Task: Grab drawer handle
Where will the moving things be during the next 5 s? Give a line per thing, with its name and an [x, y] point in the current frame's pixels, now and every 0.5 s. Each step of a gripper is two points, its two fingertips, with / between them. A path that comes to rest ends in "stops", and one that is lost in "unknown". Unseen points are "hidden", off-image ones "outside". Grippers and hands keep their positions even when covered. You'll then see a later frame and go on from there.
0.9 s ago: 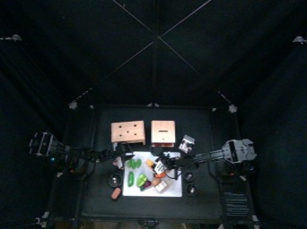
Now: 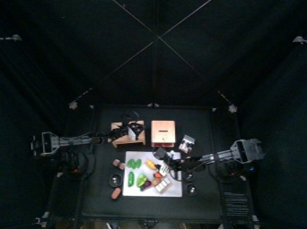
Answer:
robot's left gripper: [141, 124]/[145, 129] [154, 113]/[159, 117] [159, 114]/[164, 118] [159, 115]/[164, 119] [160, 117]/[164, 122] [161, 118]/[164, 123] [162, 120]/[166, 125] stops
robot's right gripper: [154, 166]/[159, 158] [156, 163]/[162, 154] [158, 163]/[163, 155] [159, 162]/[164, 154] [160, 159]/[165, 151] [160, 158]/[166, 150] [161, 156]/[168, 149] [158, 152]/[166, 146] [158, 150]/[167, 146] [157, 148]/[166, 145] [157, 148]/[165, 145]

